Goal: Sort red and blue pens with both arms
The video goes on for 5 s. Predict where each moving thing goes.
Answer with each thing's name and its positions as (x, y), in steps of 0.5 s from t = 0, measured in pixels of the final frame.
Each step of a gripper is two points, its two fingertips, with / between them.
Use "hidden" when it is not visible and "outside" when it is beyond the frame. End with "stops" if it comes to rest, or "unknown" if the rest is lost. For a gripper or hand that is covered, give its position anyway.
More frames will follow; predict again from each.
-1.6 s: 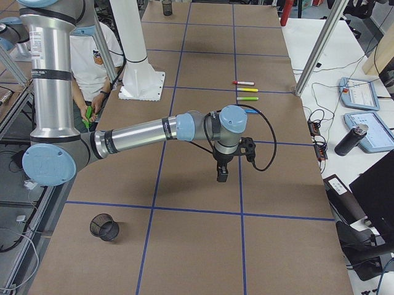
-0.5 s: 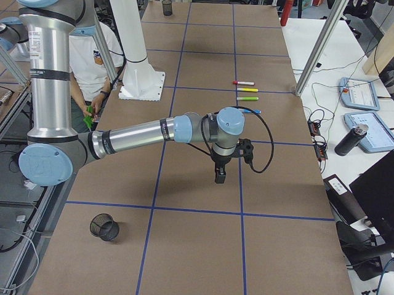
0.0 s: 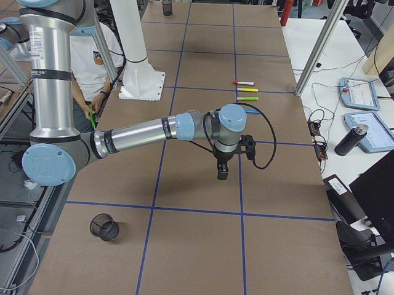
robot's left gripper: outside/(228, 1) outside/(228, 2) (228, 0)/(228, 4) (229, 2)/(228, 6) (229, 9)/(227, 13) (233, 22)/(230, 27) (237, 41)/(235, 46) (240, 54)/(238, 60) (243, 64)/(242, 70) (245, 70)/(244, 77) (248, 74)/(247, 81)
robot's right gripper: (218, 158)/(220, 177) (219, 157)/(221, 176) (219, 157)/(221, 176) (220, 156)/(223, 175) (220, 154)/(224, 173) (221, 151)/(225, 170) (221, 149)/(226, 167) (222, 146)/(228, 163) stops

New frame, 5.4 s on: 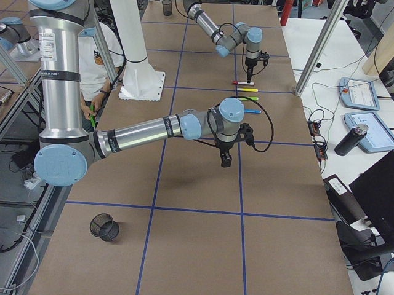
red and white pen: (243, 83) (243, 83) (243, 83) (243, 83) (243, 83) (243, 82) (242, 77) (241, 72) (237, 60) (232, 44) (223, 26)
robot's left gripper: (249, 77)/(248, 84) (248, 79)/(247, 85) (247, 80)/(246, 86) (245, 81)/(245, 86) (245, 82)/(244, 86) (244, 84)/(244, 86) (246, 83)/(246, 84) (243, 75)/(243, 77) (238, 60)/(239, 61) (233, 45)/(233, 46) (223, 27)/(223, 27)
robot's right gripper: (218, 147)/(224, 165) (216, 148)/(221, 166) (215, 149)/(220, 167) (214, 149)/(219, 166) (214, 149)/(219, 167) (214, 149)/(218, 167) (214, 149)/(219, 167) (218, 145)/(223, 162) (226, 130)/(229, 146) (233, 115)/(236, 130) (235, 110)/(237, 124)

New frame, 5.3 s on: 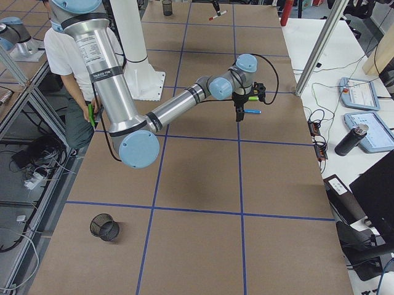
red and white pen: (218, 15) hidden hidden hidden hidden hidden (167, 4) stops
robot's left gripper: (219, 17)/(219, 18) (213, 3)/(214, 4) outside outside outside outside outside (171, 0)/(171, 1) stops

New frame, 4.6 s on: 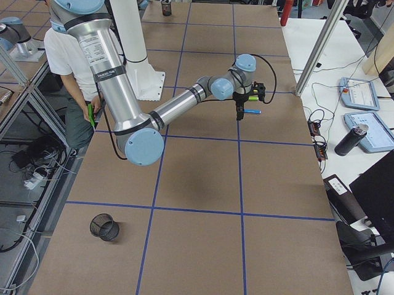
blue pen: (249, 111) (249, 111) (249, 111) (249, 111) (249, 111) (249, 111) (249, 111) (249, 111) (250, 111) (251, 110) (254, 119)
robot's left gripper: (168, 1)/(168, 4) outside/(171, 3) outside outside outside outside outside outside outside outside outside
robot's right gripper: (237, 106)/(238, 120) (237, 106)/(238, 119) (236, 107)/(237, 120) (242, 105)/(243, 117) (256, 101)/(256, 113) (257, 101)/(257, 112) (253, 107)/(253, 115) (251, 109)/(251, 115) (251, 111)/(251, 114) (251, 111)/(252, 113) (261, 112)/(261, 114)

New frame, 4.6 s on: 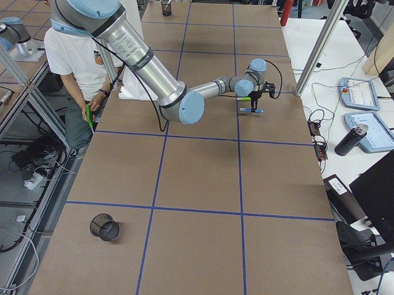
blue pen: (251, 110) (255, 122) (256, 135) (230, 164) (200, 180) (167, 191) (135, 202) (124, 208) (121, 212) (121, 215) (122, 218)
robot's left gripper: outside outside (242, 13)/(243, 16) (241, 23)/(241, 26) stops
robot's right gripper: (253, 110)/(253, 112) (262, 115)/(262, 117) (259, 134)/(259, 137) (233, 163)/(232, 166) (199, 184)/(198, 189) (157, 202)/(156, 207) (133, 203)/(132, 207) (124, 208)/(124, 212) (123, 210)/(122, 214) (125, 210)/(124, 215) (123, 216)/(123, 220)

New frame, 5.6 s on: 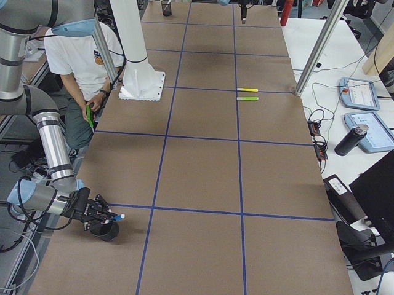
blue pen: (116, 219) (113, 221) (110, 224) (108, 225) (107, 227) stops
robot's left gripper: (242, 23)/(243, 26) (242, 23)/(243, 26) (242, 23)/(243, 26) (242, 23)/(243, 26) (242, 23)/(243, 26) (241, 24)/(242, 27) (241, 23)/(242, 26) (241, 21)/(242, 24) (242, 16)/(241, 20) (241, 7)/(240, 12) (239, 2)/(238, 7)
robot's right gripper: (117, 217)/(116, 221) (113, 220)/(111, 224) (112, 221)/(110, 225) (111, 220)/(109, 225) (113, 213)/(106, 230) (126, 216)/(117, 240) (165, 218)/(162, 245) (220, 192)/(224, 217) (243, 166)/(250, 186) (242, 166)/(248, 186) (240, 169)/(246, 189)

